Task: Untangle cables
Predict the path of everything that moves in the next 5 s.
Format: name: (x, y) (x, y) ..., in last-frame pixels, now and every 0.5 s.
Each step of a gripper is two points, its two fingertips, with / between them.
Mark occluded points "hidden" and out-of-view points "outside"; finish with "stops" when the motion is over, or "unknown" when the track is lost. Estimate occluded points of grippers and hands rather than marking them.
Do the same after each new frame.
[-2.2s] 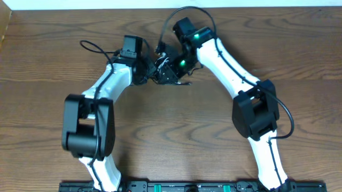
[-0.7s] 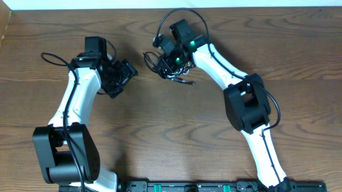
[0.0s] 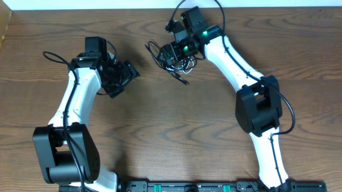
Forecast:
black cable: (171, 61) (172, 61) (180, 59) (197, 59) (214, 59) (224, 59) (227, 58) (228, 56) (227, 51) (204, 49) (185, 55)
white cable: (179, 63) (180, 63) (188, 62) (205, 61) (219, 60) (230, 60) (234, 59) (235, 59) (231, 56) (207, 55) (186, 62)
robot's left gripper: (126, 87)/(140, 74) (126, 88)/(141, 74) (126, 90)/(141, 76) (126, 90)/(141, 76) (126, 90)/(141, 76) (126, 90)/(141, 76) (126, 90)/(141, 76) (126, 90)/(141, 77) (129, 89)/(143, 77) (153, 68)/(164, 62) (157, 63)/(174, 54)
robot's right gripper: (158, 59)/(175, 51) (145, 64)/(161, 48) (169, 58)/(169, 58) (192, 59)/(192, 59) (207, 60)/(211, 59) (211, 62)/(226, 58) (212, 57)/(234, 54) (215, 51)/(233, 53) (217, 47)/(217, 47) (194, 42)/(194, 42) (176, 51)/(176, 51)

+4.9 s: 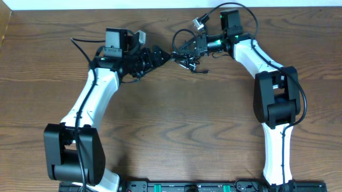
black cable: (186, 54) (180, 57) (181, 65) (179, 76) (178, 77) (178, 77) (176, 76) (171, 69) (164, 65) stops
white cable: (188, 61) (181, 63) (181, 69) (178, 76) (180, 76) (179, 76) (177, 75) (173, 66) (165, 63) stops
robot's left gripper: (156, 64)/(171, 56) (155, 56)/(172, 46) (156, 66)/(170, 57) (161, 73)/(166, 69) (160, 75)/(166, 71) (150, 79)/(166, 71) (144, 74)/(161, 68) (143, 78)/(160, 72) (147, 83)/(166, 79) (148, 73)/(167, 75) (151, 70)/(160, 71)
robot's right gripper: (179, 50)/(179, 50) (173, 54)/(173, 54) (175, 57)/(178, 58) (184, 62)/(185, 62) (188, 64)/(192, 64) (186, 71)/(186, 71) (185, 93)/(185, 93) (189, 64)/(189, 64) (176, 56)/(177, 56) (188, 54)/(194, 53) (187, 57)/(194, 56)

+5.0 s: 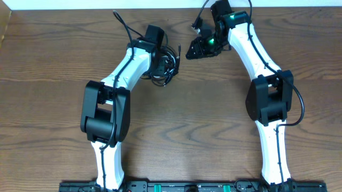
black cable: (164, 66) (157, 62) (158, 59) (163, 59) (165, 59) (165, 59) (164, 59) (164, 59) (163, 59) (163, 60) (169, 62)
white cable: (164, 65) (157, 60) (160, 59) (165, 60) (166, 60) (166, 60) (166, 60) (166, 60) (164, 60) (164, 61) (171, 61)
robot's left gripper: (151, 70)/(160, 71) (151, 71)/(151, 71) (158, 70)/(159, 70) (166, 70)/(166, 70) (166, 70)/(167, 70) (166, 70)/(167, 70) (166, 70)/(167, 70) (166, 70)/(167, 70) (166, 71)/(167, 70) (167, 71)/(167, 71) (166, 78)/(167, 77)
robot's right gripper: (187, 57)/(194, 56) (182, 60)/(188, 61) (172, 62)/(176, 64) (178, 59)/(181, 61) (179, 58)/(181, 59) (179, 56)/(181, 58) (178, 59)/(181, 60) (178, 59)/(180, 60) (176, 58)/(179, 60) (176, 59)/(176, 59) (184, 59)/(184, 59)

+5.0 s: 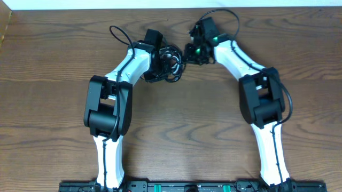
black cable: (169, 62) (178, 63) (188, 62) (189, 63) (186, 67) (185, 69) (185, 69) (185, 68) (186, 69) (187, 69) (189, 69)
white cable: (171, 61) (180, 62) (187, 61) (188, 62) (185, 65) (183, 68) (184, 68) (185, 67) (186, 67) (187, 68) (189, 68)
robot's left gripper: (166, 78)/(167, 77) (163, 81)/(171, 79) (167, 60)/(180, 56) (183, 62)/(195, 58) (178, 68)/(189, 66) (174, 67)/(187, 66) (183, 69)/(195, 70) (183, 74)/(184, 74) (183, 74)/(184, 74) (184, 74)/(184, 74) (186, 73)/(187, 74)
robot's right gripper: (185, 58)/(185, 58) (198, 61)/(198, 61) (206, 61)/(206, 61) (196, 63)/(196, 63) (195, 63)/(195, 63) (196, 63)/(196, 63) (196, 63)/(196, 63) (196, 61)/(198, 61) (199, 64)/(203, 64) (200, 67)/(203, 66) (206, 66)/(210, 65)

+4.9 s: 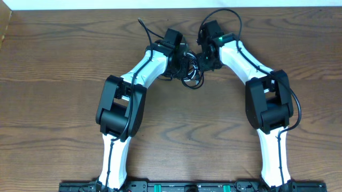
black cable: (188, 69) (192, 69) (196, 68) (200, 67) (192, 69) (183, 72) (175, 76) stops
white cable: (189, 68) (191, 68) (193, 68) (195, 67) (189, 68) (183, 68) (174, 68) (168, 66) stops
robot's left gripper: (185, 74)/(186, 74) (189, 73)/(190, 74) (189, 74)/(190, 74) (189, 74)/(190, 74) (187, 75)/(188, 75) (174, 74)/(176, 74) (170, 74)/(171, 74) (157, 65)/(169, 63) (130, 68)/(142, 63) (126, 73)/(139, 67) (126, 74)/(139, 68)
robot's right gripper: (204, 66)/(208, 66) (215, 65)/(220, 65) (240, 62)/(244, 62) (244, 59)/(252, 58) (247, 61)/(256, 61) (282, 65)/(292, 66) (259, 54)/(269, 56) (239, 31)/(249, 31) (198, 36)/(207, 36) (166, 51)/(178, 55) (169, 55)/(180, 61)

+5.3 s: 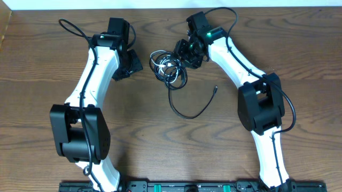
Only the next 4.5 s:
black cable: (173, 76) (173, 76) (173, 75) (173, 75) (173, 75) (174, 71) (177, 50) (180, 30) (180, 16) (181, 18)
white cable: (166, 65) (166, 65) (166, 65) (166, 65) (166, 65) (166, 62) (168, 47) (171, 33) (169, 23) (169, 25)
robot's left gripper: (126, 74)/(139, 68) (128, 74)/(141, 69) (128, 74)/(142, 69) (124, 76)/(146, 67) stops
robot's right gripper: (171, 58)/(182, 64) (179, 54)/(191, 62) (182, 54)/(191, 62) (178, 61)/(182, 64) (178, 59)/(184, 65) (179, 63)/(180, 63) (182, 50)/(182, 50) outside outside outside

